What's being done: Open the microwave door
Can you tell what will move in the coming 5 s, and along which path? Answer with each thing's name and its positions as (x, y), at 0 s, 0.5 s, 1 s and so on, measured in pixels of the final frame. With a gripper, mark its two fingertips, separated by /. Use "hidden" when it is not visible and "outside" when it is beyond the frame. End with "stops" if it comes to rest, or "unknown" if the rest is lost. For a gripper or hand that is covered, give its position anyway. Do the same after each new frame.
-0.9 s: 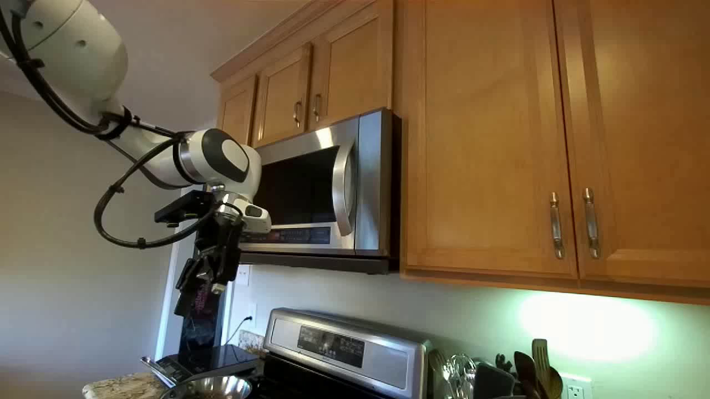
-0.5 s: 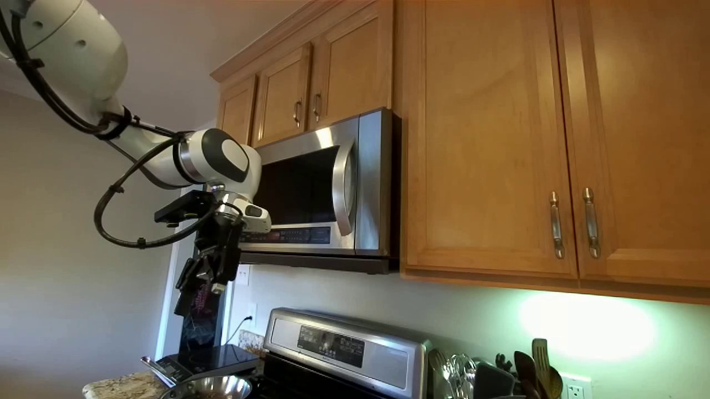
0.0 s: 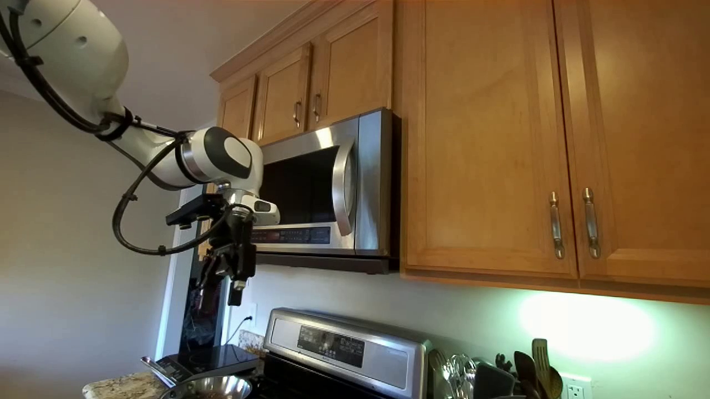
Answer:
gripper: (235, 306)/(209, 311) (281, 272)/(255, 279) (297, 247)/(273, 252) (307, 240)/(284, 243) (327, 214)/(304, 218) (339, 185)/(317, 190) (353, 182)/(331, 186) (351, 191)/(339, 193) (349, 192)/(340, 194) (347, 192)/(338, 194) (331, 189)/(322, 192)

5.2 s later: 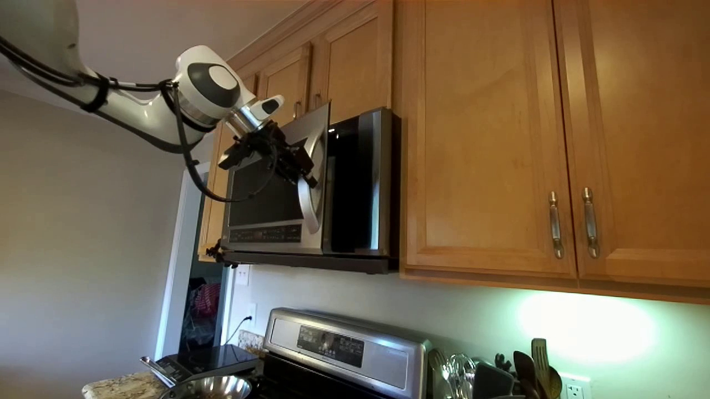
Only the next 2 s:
stainless steel microwave door: (272, 188) (265, 187) (258, 186) stops
gripper: (316, 186)/(307, 189) (280, 197)/(267, 204) (275, 212)/(260, 222) (270, 258)/(256, 256) (252, 295)/(237, 285)

